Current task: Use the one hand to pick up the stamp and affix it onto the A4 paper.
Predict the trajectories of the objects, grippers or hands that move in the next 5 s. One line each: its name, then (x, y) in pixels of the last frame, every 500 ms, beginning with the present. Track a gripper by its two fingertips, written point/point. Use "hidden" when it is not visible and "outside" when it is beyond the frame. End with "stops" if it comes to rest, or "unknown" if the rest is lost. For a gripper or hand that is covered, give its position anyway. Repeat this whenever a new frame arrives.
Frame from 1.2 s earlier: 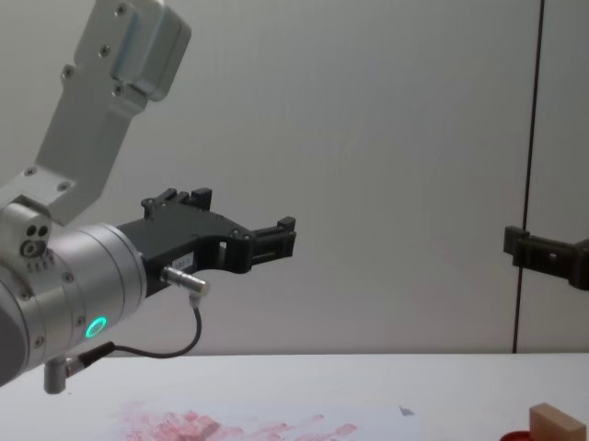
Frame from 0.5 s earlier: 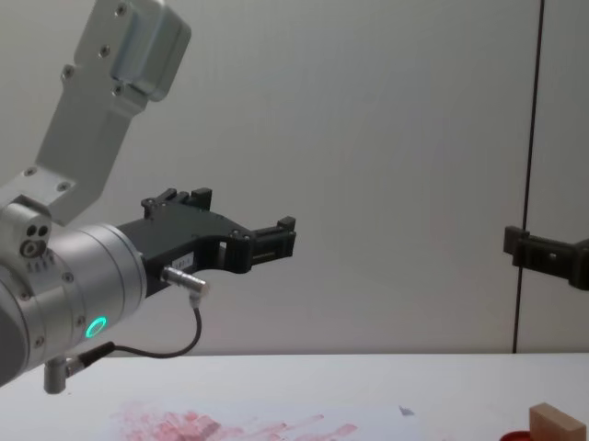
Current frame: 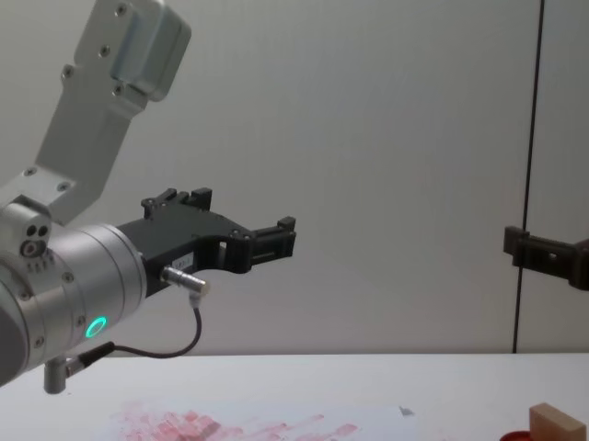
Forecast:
wooden block stamp: (557, 430) (557, 430) (557, 430) (557, 430) (557, 430) (557, 430) (544, 425) (481, 403) (418, 380) (360, 375) (322, 438)
right gripper: (511, 240)/(587, 213) (512, 241)/(587, 214) outside outside (550, 404)/(587, 376) (528, 431)/(586, 408) (521, 431)/(564, 416) (463, 407)/(501, 394) (405, 383)/(438, 372) (351, 377)/(380, 367) (314, 439)/(343, 433)

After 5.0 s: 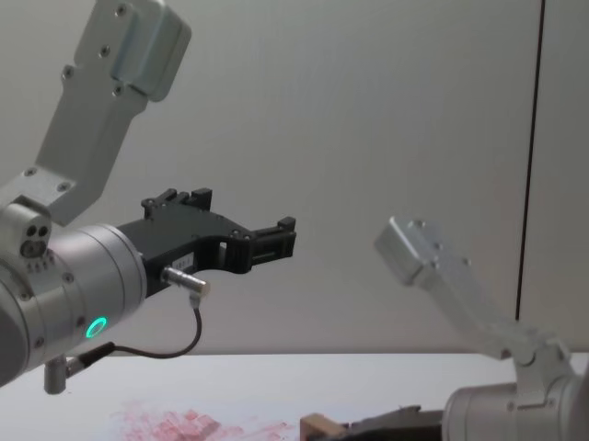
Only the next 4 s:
wooden block stamp: (322, 438) (318, 439) (318, 424) (352, 400) (432, 401) (512, 402) (558, 408) (553, 422) (550, 430)
right gripper: (314, 439)/(343, 433) (312, 439)/(342, 439) (312, 426)/(342, 422) (343, 405)/(372, 394) (423, 406)/(452, 395) (502, 406)/(532, 396) (544, 413)/(580, 400) (528, 429)/(579, 411) (518, 438)/(578, 418)

